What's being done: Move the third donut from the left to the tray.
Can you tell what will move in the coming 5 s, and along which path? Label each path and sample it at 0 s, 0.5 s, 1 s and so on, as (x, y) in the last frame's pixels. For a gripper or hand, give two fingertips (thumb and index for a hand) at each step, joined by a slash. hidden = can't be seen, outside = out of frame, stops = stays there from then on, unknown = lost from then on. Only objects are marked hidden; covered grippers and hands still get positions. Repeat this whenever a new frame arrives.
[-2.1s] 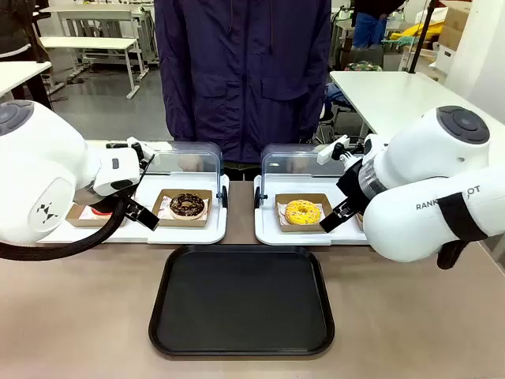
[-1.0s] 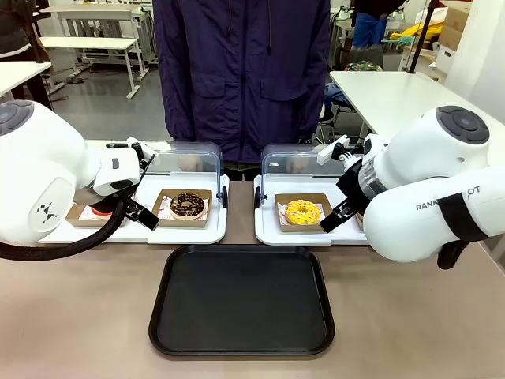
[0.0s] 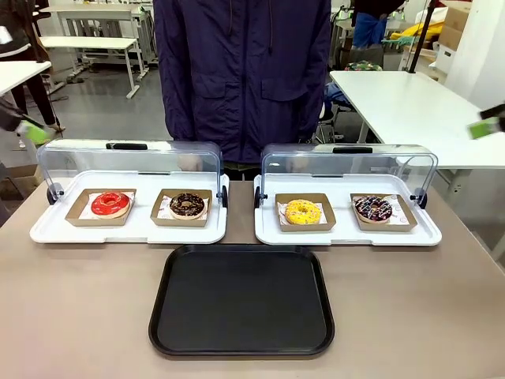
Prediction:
robot's left gripper: (39, 143)/(39, 133) outside outside outside stops
robot's right gripper: (491, 120)/(481, 132) outside outside stops

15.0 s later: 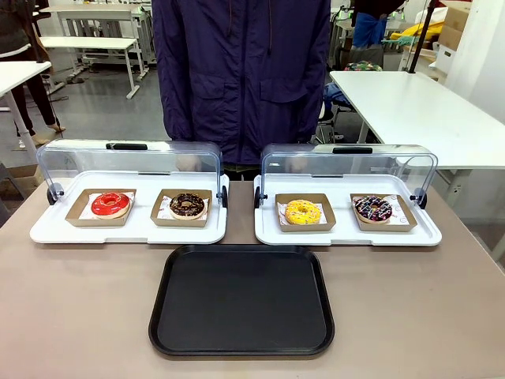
hand on the left: (196, 170)/(190, 177) (197, 170)/(191, 177) (197, 170)/(191, 177) (197, 170)/(191, 177) (197, 170)/(191, 177) (197, 170)/(191, 177) (197, 170)/(190, 177) (195, 170)/(189, 177) (188, 169)/(182, 176) (165, 169)/(159, 176) (166, 169)/(160, 176)
hand on the right: (288, 171)/(294, 178) (289, 171)/(295, 178) (289, 171)/(295, 178) (289, 171)/(295, 178) (290, 168)/(296, 176) (294, 152)/(299, 165) (304, 121)/(304, 146) (304, 123)/(305, 149) (303, 125)/(305, 151) (300, 127)/(305, 152) (298, 128)/(305, 152)

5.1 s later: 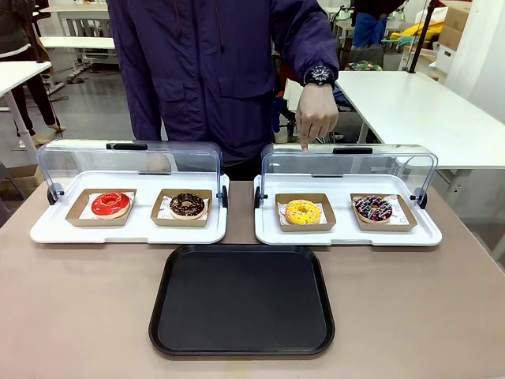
hand on the left: (167, 169)/(161, 176) (177, 169)/(171, 176) (188, 170)/(181, 177) (193, 170)/(187, 177) stops
robot's right gripper: outside outside (495, 84)/outside outside (424, 129)/(431, 147) (371, 164)/(375, 186) (340, 180)/(345, 202) (339, 181)/(343, 203) (329, 201)/(332, 227) (326, 206)/(329, 233) (327, 207)/(330, 235)

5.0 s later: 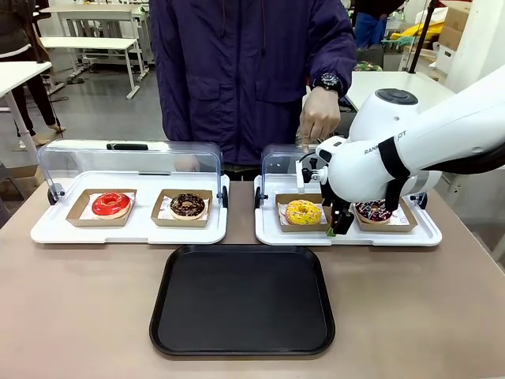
yellow donut in cardboard box: (305, 212) (305, 212) (305, 212) (304, 212) (303, 210) (303, 208) (303, 205) (302, 200) (298, 198) (276, 218) (258, 237)
hand on the right: (302, 130)/(305, 152) (303, 130)/(305, 152) (303, 130)/(305, 152) (303, 130)/(305, 152) (303, 130)/(305, 152) (292, 133)/(295, 149) (277, 143)/(282, 150) (282, 158)/(287, 165) (286, 170)/(292, 177) stops
robot's right gripper: (327, 207)/(330, 235) (328, 207)/(332, 234) (327, 206)/(331, 233) (325, 223)/(326, 227) (323, 221)/(324, 230) (324, 226)/(324, 226) (324, 224)/(324, 225) (327, 211)/(327, 212) (326, 220)/(326, 220) (301, 238)/(301, 239) (279, 273)/(279, 274)

